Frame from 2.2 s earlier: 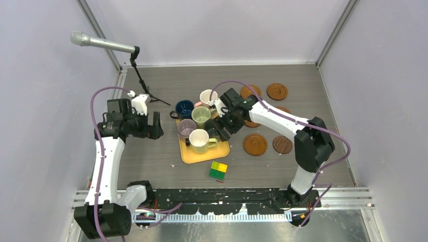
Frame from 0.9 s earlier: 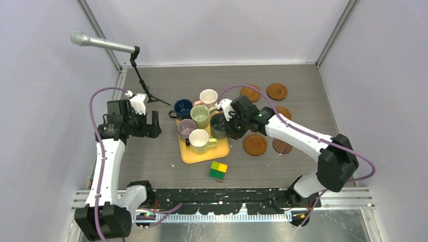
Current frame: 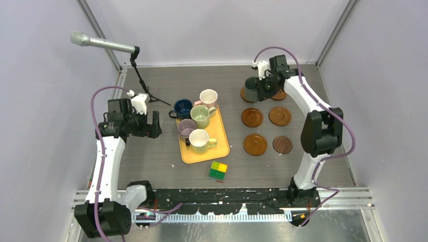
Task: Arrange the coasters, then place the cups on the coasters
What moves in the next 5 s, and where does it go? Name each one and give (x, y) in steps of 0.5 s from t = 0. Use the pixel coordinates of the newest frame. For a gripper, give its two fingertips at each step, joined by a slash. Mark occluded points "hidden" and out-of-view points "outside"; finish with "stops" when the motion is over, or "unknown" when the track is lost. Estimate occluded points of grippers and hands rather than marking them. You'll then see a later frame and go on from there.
robot's right gripper: (259, 98)/(262, 97) (258, 95)/(260, 93) (259, 91)/(261, 89) (257, 95)/(259, 94) (259, 95)/(261, 93) (257, 97)/(265, 91) (253, 95)/(261, 85) (220, 139)/(224, 126) (212, 148)/(215, 136) (210, 149)/(212, 142) (214, 149)/(215, 146)

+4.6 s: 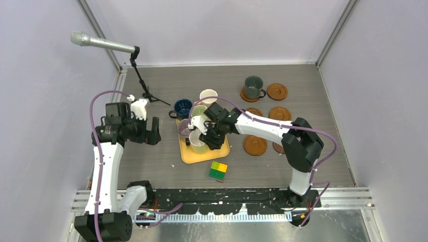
pale yellow mug: (199, 141) (203, 143) (225, 119) (267, 97) (285, 86) (283, 82) stops
robot's right gripper: (211, 149)/(212, 144) (215, 149)/(216, 146) (236, 128)/(237, 126) (280, 108)/(282, 106) (292, 96)/(295, 95) (288, 94)/(291, 93) (285, 92)/(287, 91) stops

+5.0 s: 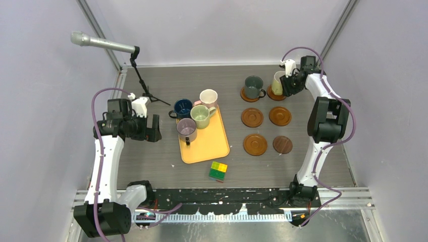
mauve mug with black handle: (187, 130) (187, 130) (187, 130) (187, 130) (187, 130) hidden (187, 129) (187, 128) (189, 130) (196, 117) (242, 101)
robot's left gripper: (142, 134)/(161, 136) (142, 134)/(161, 136) (143, 134)/(162, 137) (140, 134)/(160, 136) (132, 134)/(153, 135) (129, 135)/(150, 135) (128, 135)/(150, 135) (129, 134)/(150, 135) (130, 134)/(151, 135) (133, 133)/(154, 135) (136, 132)/(156, 134)
robot's right gripper: (283, 95)/(288, 92) (282, 94)/(293, 88) (289, 89)/(302, 83) (231, 103)/(241, 95) (189, 138)/(200, 131) (186, 143)/(196, 138) (194, 141)/(202, 137) (192, 139)/(198, 134) (197, 136)/(199, 134) (206, 128)/(207, 125) (254, 110)/(257, 108)

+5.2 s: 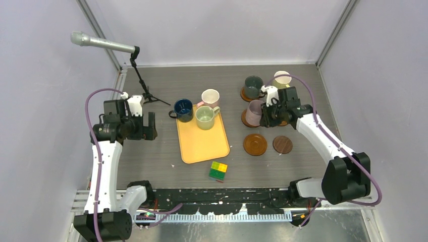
light green mug: (206, 118) (206, 118) (206, 118) (206, 118) (206, 118) (206, 118) (206, 118) (206, 118) (206, 118) (205, 118) (197, 123)
robot's right gripper: (261, 123)/(263, 122) (258, 120)/(260, 119) (259, 122)/(261, 121) (258, 121)/(260, 120) (256, 124)/(265, 118) (253, 108)/(263, 101) (230, 116)/(235, 106) (223, 119)/(225, 108) (220, 120)/(221, 109) (218, 120)/(218, 108) (217, 131)/(215, 120)

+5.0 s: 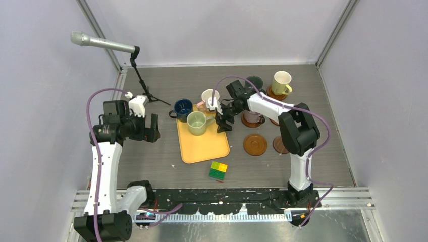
light green mug: (197, 123) (197, 124) (196, 124) (197, 124) (207, 110) (257, 98) (284, 104) (287, 109) (284, 110) stops
robot's right gripper: (217, 132)/(215, 120) (217, 127)/(217, 116) (209, 131)/(209, 122) (206, 127)/(206, 124) (214, 120)/(215, 118) (269, 101)/(271, 99) (293, 119)/(296, 119) (289, 119)/(292, 119) (285, 119)/(288, 119) stops

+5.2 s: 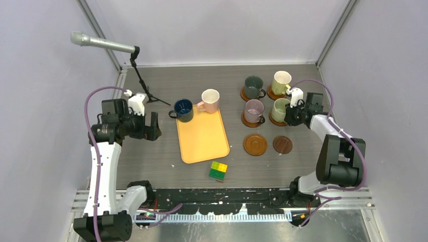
navy blue mug: (183, 110) (183, 110) (183, 110) (183, 110) (183, 110) hidden hidden (190, 113) hidden hidden (198, 122)
robot's left gripper: (142, 129)/(161, 132) (142, 129)/(161, 132) (143, 130)/(162, 134) (153, 113)/(168, 121) (167, 113)/(179, 121) (184, 122)/(193, 132) (184, 116)/(197, 127) (141, 107)/(163, 110) (137, 109)/(159, 110) stops
robot's right gripper: (285, 120)/(288, 119) (288, 120)/(290, 119) (284, 122)/(293, 119) (285, 117)/(297, 111) (281, 110)/(293, 106) (265, 112)/(277, 107) (240, 115)/(251, 110) (195, 127)/(207, 120) (187, 121)/(198, 116) (195, 121)/(198, 119) (206, 130)/(208, 128)

